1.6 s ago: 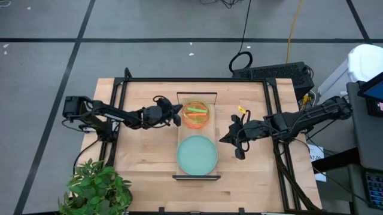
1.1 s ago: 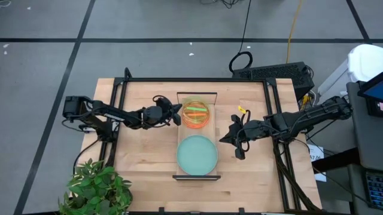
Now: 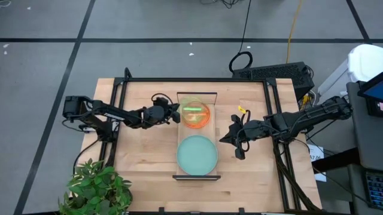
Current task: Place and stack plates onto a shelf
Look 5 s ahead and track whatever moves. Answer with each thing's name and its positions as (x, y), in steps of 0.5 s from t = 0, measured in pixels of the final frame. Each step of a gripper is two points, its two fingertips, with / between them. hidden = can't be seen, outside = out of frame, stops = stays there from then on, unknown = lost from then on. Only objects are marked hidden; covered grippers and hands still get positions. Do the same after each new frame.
robot's left gripper: (178, 104)/(179, 105) (179, 107)/(181, 109) (179, 121)/(180, 121) (164, 125)/(164, 125) (163, 133)/(163, 133) (162, 137)/(162, 137) (161, 137)/(161, 137) (157, 137)/(157, 137) (155, 137)/(155, 137) stops
robot's right gripper: (219, 140)/(219, 140) (219, 140)/(219, 140) (218, 137)/(218, 137) (218, 139)/(218, 139) (226, 141)/(226, 141) (233, 141)/(233, 141) (235, 140)/(235, 140) (238, 139)/(238, 139) (238, 138)/(238, 138) (241, 137)/(241, 137) (242, 131)/(242, 131)

